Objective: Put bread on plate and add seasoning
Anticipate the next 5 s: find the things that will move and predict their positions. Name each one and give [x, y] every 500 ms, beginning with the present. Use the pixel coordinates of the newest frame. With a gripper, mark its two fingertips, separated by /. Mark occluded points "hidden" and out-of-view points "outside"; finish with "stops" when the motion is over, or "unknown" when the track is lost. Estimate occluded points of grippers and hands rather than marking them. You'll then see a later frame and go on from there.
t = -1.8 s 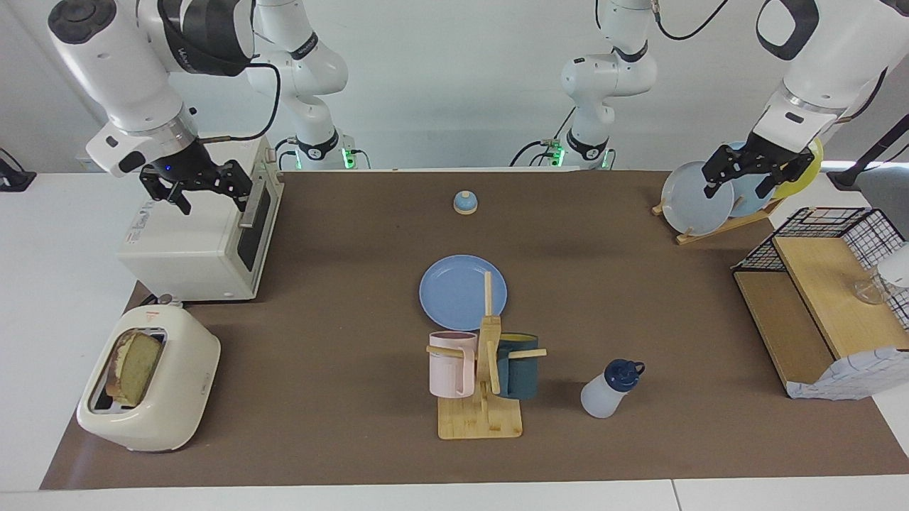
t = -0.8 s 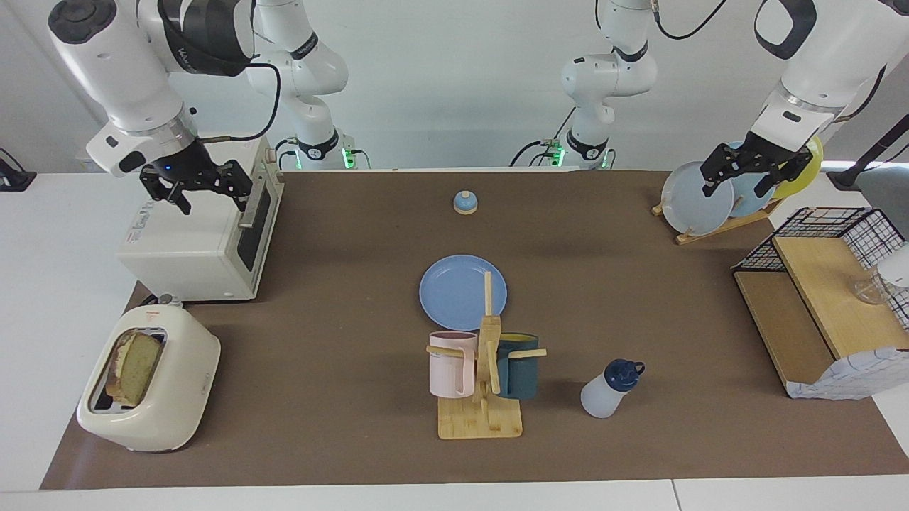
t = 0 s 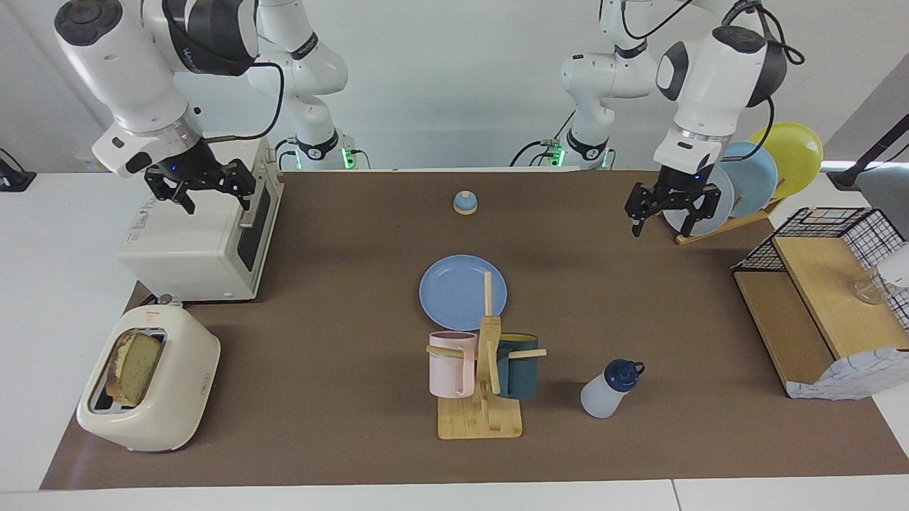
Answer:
slice of bread: [132, 370] [132, 370] [132, 370] [132, 370] [132, 370] [134, 372] [180, 332] [303, 266] [402, 247] [449, 265] [474, 277]
seasoning bottle with blue cap: [609, 389] [609, 389] [609, 389] [609, 389] [609, 389] [609, 389] [610, 391] [617, 396] [620, 397] [623, 397] [628, 394]
robot's left gripper: [642, 233]/[687, 233] [594, 273]/[637, 276] [576, 316]/[618, 322] [584, 347]/[624, 348] [580, 371]/[623, 371] [590, 386]/[633, 384] [585, 401]/[627, 398] [595, 412]/[637, 408] [601, 417]/[627, 414] [605, 417]/[626, 415] [612, 417]/[634, 414]
robot's right gripper: [194, 211]/[245, 207] [210, 214]/[262, 208] [168, 253]/[226, 242] [99, 331]/[167, 319] [85, 361]/[152, 350] [120, 378]/[142, 372] [139, 339]/[145, 337] [307, 243]/[312, 241] [401, 237]/[405, 236] [456, 258]/[459, 257] [476, 270]/[479, 269]

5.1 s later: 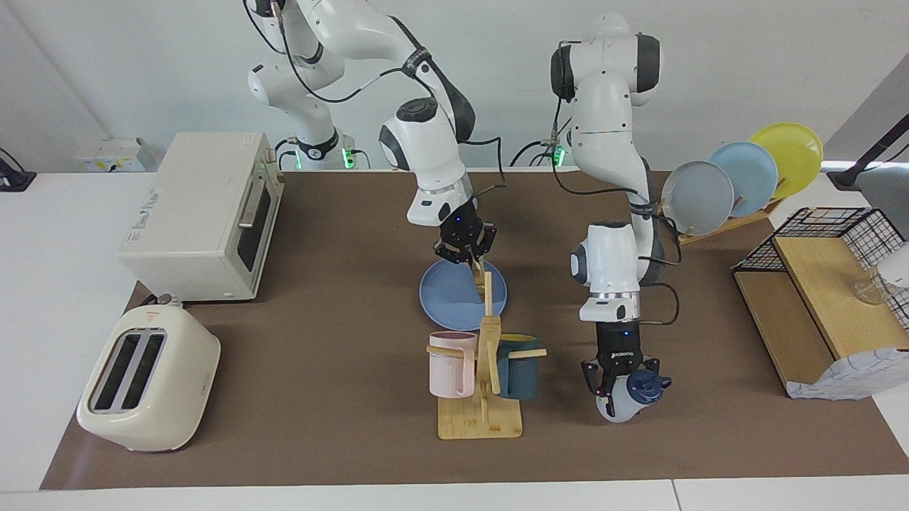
slice of bread: [479, 278] [470, 275] [462, 277] [454, 282] stops
seasoning bottle with blue cap: [629, 393] [642, 387] [692, 332] [695, 300] [639, 247] [578, 227] [559, 209] [547, 199] stops
robot's left gripper: [613, 416]/[635, 414] [625, 406]/[649, 405] [666, 344]/[693, 351] [671, 284]/[695, 297] [626, 253]/[643, 268] [565, 227]/[575, 244] [542, 208]/[550, 225] stops
robot's right gripper: [475, 272]/[479, 271] [458, 277]/[461, 276] [438, 281]/[457, 275] [419, 276]/[460, 264] [443, 239]/[482, 225] [470, 202]/[503, 192] [510, 179]/[533, 171] [514, 191]/[529, 186] [518, 188]/[533, 183] stops

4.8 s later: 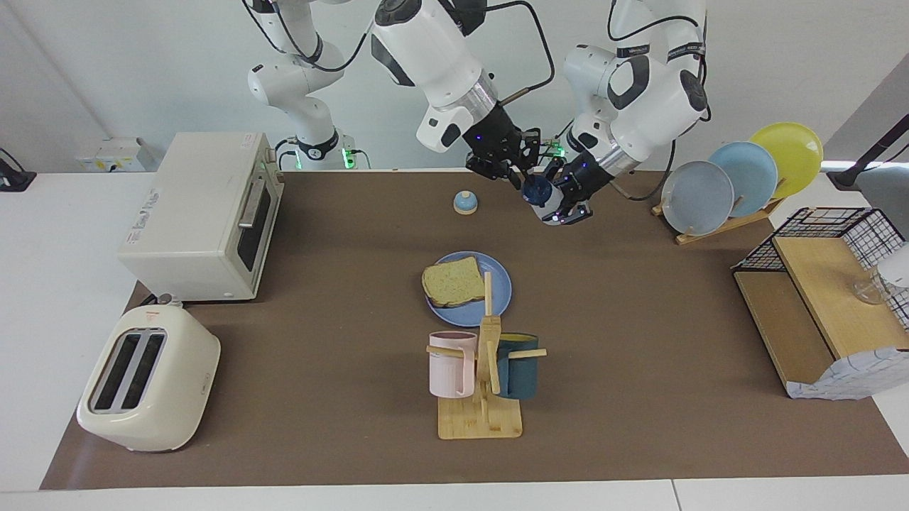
seasoning bottle with blue cap: [547, 199] [548, 200] [548, 200] [547, 199] [547, 199] [557, 207] [561, 223] [549, 233] [535, 239] stops
robot's left gripper: [537, 203]/[545, 220] [537, 203]/[545, 221] [537, 204]/[546, 221] [537, 202]/[545, 220] [536, 202]/[544, 219] [548, 209]/[557, 226] [567, 228]/[578, 243] [552, 237]/[561, 250] [547, 237]/[554, 250] [556, 231]/[563, 244] [554, 225]/[560, 237]
robot's right gripper: [521, 187]/[533, 183] [525, 185]/[534, 182] [527, 185]/[532, 183] [517, 193]/[519, 193] [481, 210]/[506, 205] [301, 231]/[350, 225] [242, 206]/[293, 200] [231, 203]/[281, 197] [213, 207]/[264, 202] [206, 208]/[258, 203] [206, 207]/[257, 204]

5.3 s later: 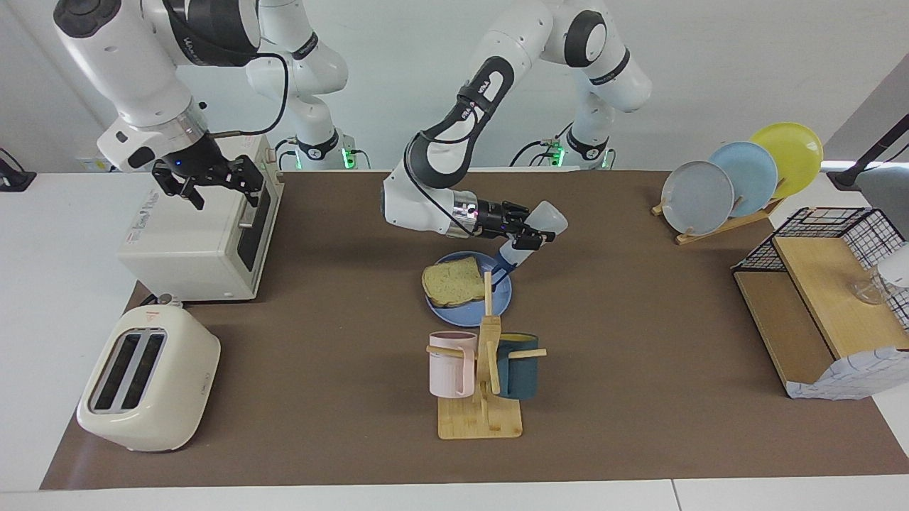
seasoning bottle with blue cap: [531, 236] [525, 236] [528, 246] [518, 246] [520, 250] [528, 253] [520, 241] [570, 238] [615, 260] [642, 293] [637, 307]
robot's left gripper: [549, 226]/[555, 238] [540, 223]/[542, 234] [557, 244]/[559, 256] [530, 237]/[529, 247] [551, 251]/[552, 262] [545, 250]/[545, 261] [538, 237]/[540, 247] [584, 234]/[599, 242] [615, 263]/[641, 267] [625, 311]/[651, 311] [616, 337]/[640, 339]

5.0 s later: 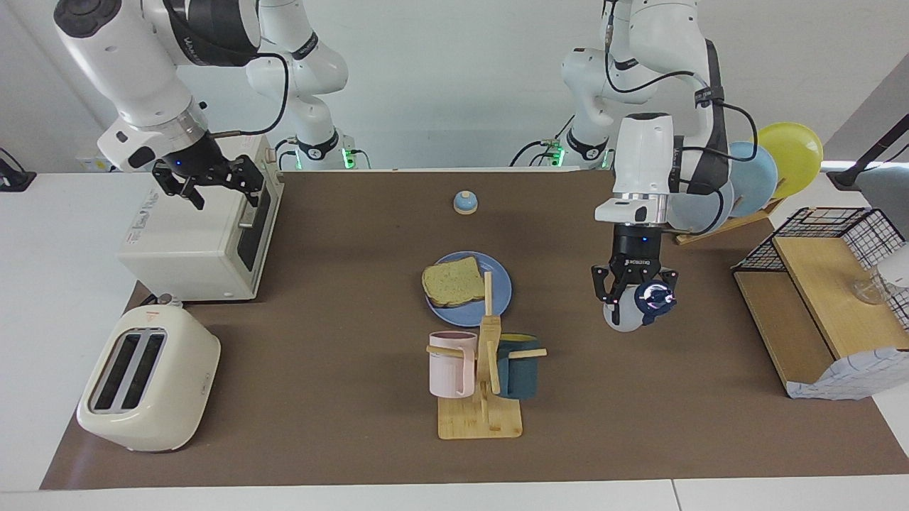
seasoning bottle with blue cap: [638, 305] [625, 346] [614, 374] [610, 379] [607, 378] [606, 374] stops
robot's left gripper: [615, 335]/[640, 337] [607, 364]/[629, 366] [596, 392]/[618, 394] [593, 396]/[615, 398] [590, 395]/[609, 396] [584, 389]/[614, 391] [580, 383]/[616, 386] [587, 353]/[627, 356] [541, 319]/[582, 326] [556, 289]/[599, 289] [613, 236]/[661, 240]

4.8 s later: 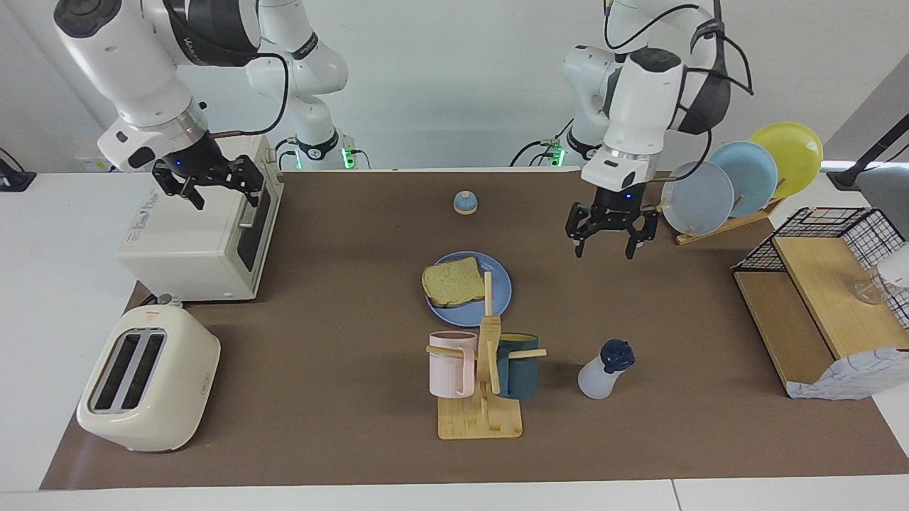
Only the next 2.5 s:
robot's left gripper: [581, 256]/[627, 257] [672, 217]/[723, 223] [699, 210]/[748, 216] [704, 202]/[753, 204] [711, 190]/[762, 192] [703, 201]/[751, 204]

